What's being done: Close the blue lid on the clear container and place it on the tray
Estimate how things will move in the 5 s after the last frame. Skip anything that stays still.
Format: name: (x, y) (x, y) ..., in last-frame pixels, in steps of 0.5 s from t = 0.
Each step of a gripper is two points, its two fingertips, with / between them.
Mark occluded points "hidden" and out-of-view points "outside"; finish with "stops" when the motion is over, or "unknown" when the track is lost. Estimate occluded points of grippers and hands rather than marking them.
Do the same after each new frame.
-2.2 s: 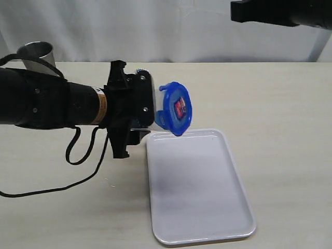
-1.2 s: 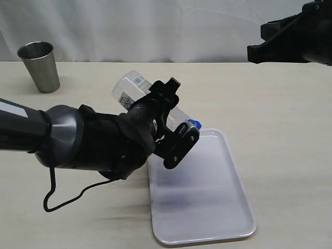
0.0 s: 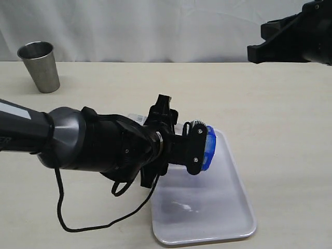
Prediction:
clear container with blue lid: (174, 141) (195, 129) (201, 104) (185, 94) (182, 98) (177, 104) (173, 106) (189, 107) (195, 107) (192, 122) (192, 132)
robot's left gripper: (171, 120)/(164, 157) (194, 118)/(201, 157) (200, 95)/(207, 134) (187, 90)/(194, 125) (184, 96)/(192, 128) (185, 99)/(192, 132) (184, 102)/(190, 135) (197, 94)/(205, 127) (204, 97)/(216, 129) (196, 108)/(210, 136) (200, 123)/(213, 151)
robot's right gripper: (261, 31)/(264, 30) (304, 35)/(307, 34) (296, 72)/(299, 72) (232, 63)/(234, 63) (212, 79)/(213, 79) (197, 78)/(198, 78) (191, 80)/(193, 80) (213, 58)/(227, 53) (222, 89)/(226, 87) (219, 95)/(221, 95) (218, 96)/(220, 96)

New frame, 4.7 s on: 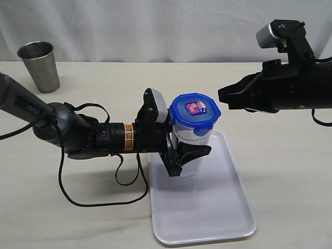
robot's left gripper: (199, 122)/(211, 149) (199, 123)/(211, 153) (197, 124)/(211, 162) (190, 121)/(203, 159) (172, 126)/(180, 163) (139, 93)/(150, 127) (125, 99)/(131, 107) (107, 85)/(108, 85) (78, 46)/(79, 47) (16, 1)/(19, 2) (14, 1)/(16, 2)
robot's right gripper: (218, 96)/(220, 96) (217, 96)/(219, 96) (216, 97)/(218, 96) (216, 96)/(218, 96) (216, 96)/(218, 96) (216, 96)/(218, 95) (215, 94)/(217, 93) (215, 93)/(217, 92) (227, 77)/(228, 76) (237, 49)/(239, 47) (240, 46)/(242, 45)

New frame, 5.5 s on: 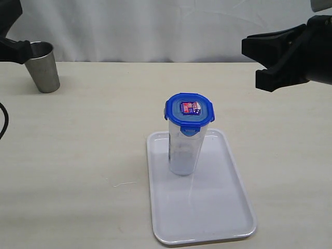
robot's left gripper: (14, 1)/(16, 2) outside outside outside outside outside outside stops
robot's right gripper: (240, 46)/(242, 45) (240, 46)/(242, 44) (240, 46)/(242, 44) (240, 46)/(242, 44) (240, 46)/(242, 44) (240, 46)/(242, 44) (240, 46)/(242, 44) (240, 46)/(242, 44) (261, 27)/(264, 25) outside outside

